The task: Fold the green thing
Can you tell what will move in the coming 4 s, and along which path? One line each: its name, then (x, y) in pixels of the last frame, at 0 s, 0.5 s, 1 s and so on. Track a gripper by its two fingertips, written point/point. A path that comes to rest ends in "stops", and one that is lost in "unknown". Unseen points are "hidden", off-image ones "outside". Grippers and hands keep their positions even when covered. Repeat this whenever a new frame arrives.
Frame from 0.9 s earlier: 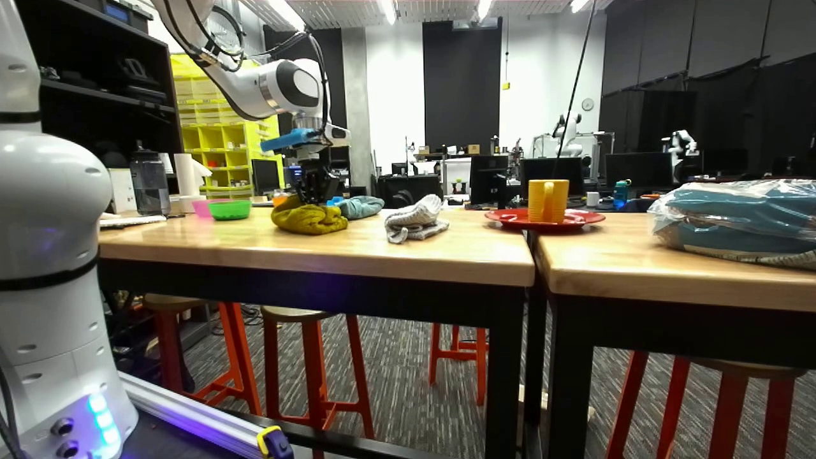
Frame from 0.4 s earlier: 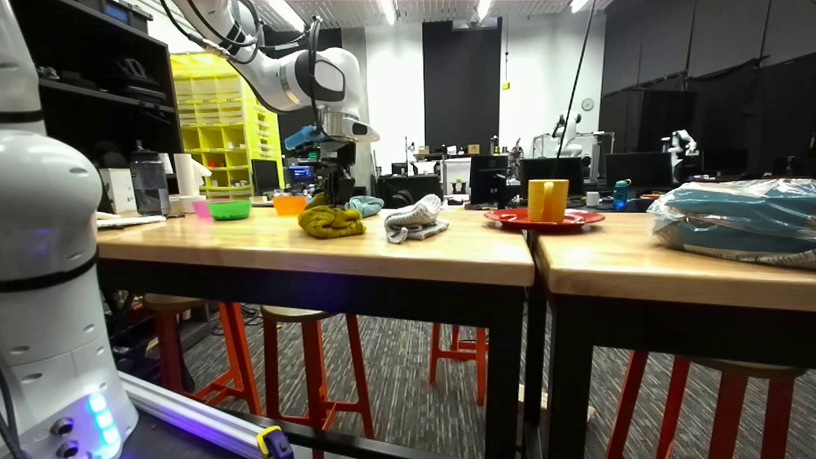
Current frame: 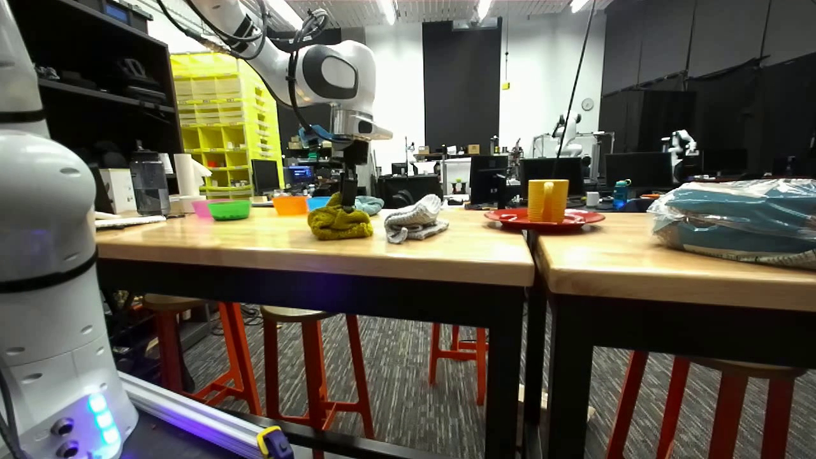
olive green cloth: (339, 222) (355, 221) stops
gripper: (346, 225)/(345, 224) (362, 225)/(364, 224) (367, 226)/(372, 223) (350, 214)/(363, 207) (342, 180)/(352, 172) (321, 172)/(317, 169) (302, 172)/(286, 172) (288, 172)/(260, 175) (268, 171)/(232, 176)

